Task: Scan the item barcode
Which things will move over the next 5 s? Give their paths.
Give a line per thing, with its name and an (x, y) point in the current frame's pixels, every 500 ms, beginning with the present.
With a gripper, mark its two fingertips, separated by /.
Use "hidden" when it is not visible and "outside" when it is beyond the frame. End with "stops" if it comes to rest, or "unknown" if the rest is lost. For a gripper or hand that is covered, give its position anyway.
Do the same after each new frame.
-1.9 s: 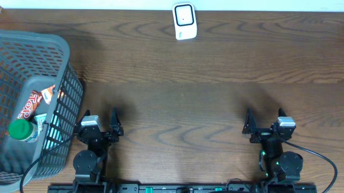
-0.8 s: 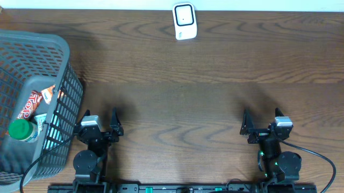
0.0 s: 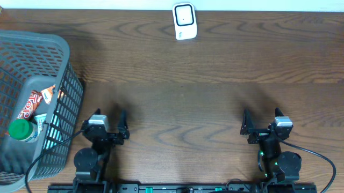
robot's left gripper: (101, 108)/(125, 111) (108, 99)/(132, 105) (113, 87)/(137, 95) (78, 64)/(108, 62) (22, 98)/(47, 77) (17, 100)/(36, 77) (4, 127)/(15, 102) (13, 133)/(23, 110) (19, 134)/(28, 113) (19, 139)/(27, 117) (21, 139)/(28, 117)

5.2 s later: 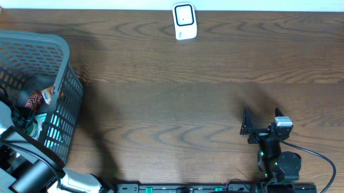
white jar with green lid: (25, 130) (26, 127) (14, 113) (22, 60) (117, 59) (157, 89) (164, 96) hidden hidden hidden (167, 95)
robot's left gripper: (22, 135)/(27, 119) (23, 134)/(29, 117) (9, 116)/(14, 97) (16, 66)/(23, 51) (118, 66)/(132, 61) (153, 85)/(170, 86) (156, 95)/(172, 91) (164, 104)/(180, 87) (160, 88)/(184, 82) (130, 70)/(158, 76) (15, 95)/(33, 67)

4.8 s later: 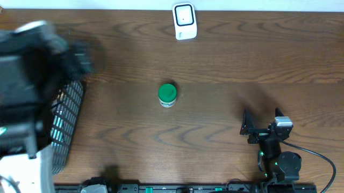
pale teal wipes packet: (51, 129) (51, 129) (51, 129) (50, 128) (46, 127) (46, 127) (47, 128) (48, 128) (51, 128) (54, 126) (57, 123)
robot's left gripper: (45, 59)/(75, 45) (21, 115)/(31, 87) (38, 139)/(46, 113) (48, 148)/(55, 123) (50, 146)/(56, 122) (54, 133)/(54, 132) (40, 118)/(40, 117) (35, 109)/(35, 108) (46, 133)/(47, 110) (47, 144)/(47, 121) (49, 153)/(51, 127)

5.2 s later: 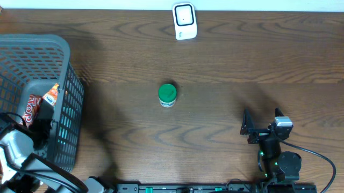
pale teal wipes packet: (58, 121) (58, 119) (45, 97) (43, 71) (141, 75) (187, 106) (184, 116) (182, 118) stops
robot's left gripper: (49, 148)/(51, 122) (52, 123)/(52, 122) (17, 94)/(17, 92) (19, 76)/(19, 75) (130, 67)/(130, 67) (186, 96)/(187, 96) (179, 110)/(180, 110) (173, 109)/(175, 109) (165, 103)/(186, 104) (144, 76)/(169, 77) (64, 60)/(91, 48)

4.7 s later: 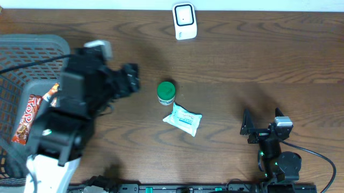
robot's left gripper: (108, 67)/(134, 63) (22, 70)/(48, 50) outside/(2, 74) (1, 109)/(11, 81) (12, 115)/(22, 90) (19, 118)/(29, 95) (23, 121)/(33, 99) (27, 125)/(38, 105) (33, 112)/(44, 93) (45, 95)/(59, 79) (50, 99)/(64, 84)

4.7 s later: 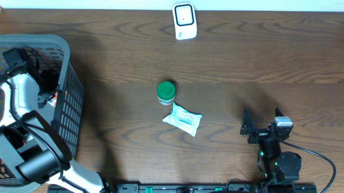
small orange packet: (54, 96) hidden hidden (68, 58) (134, 72) hidden hidden (211, 105) stops
robot's left gripper: (45, 94)/(59, 78) (49, 99)/(64, 84) (46, 98)/(57, 87) (32, 75)/(42, 61) (138, 71)/(152, 69) (201, 85)/(216, 88) (203, 95)/(223, 98) (215, 92)/(216, 92) (214, 93)/(215, 93) (212, 103)/(213, 103) (209, 96)/(212, 97)

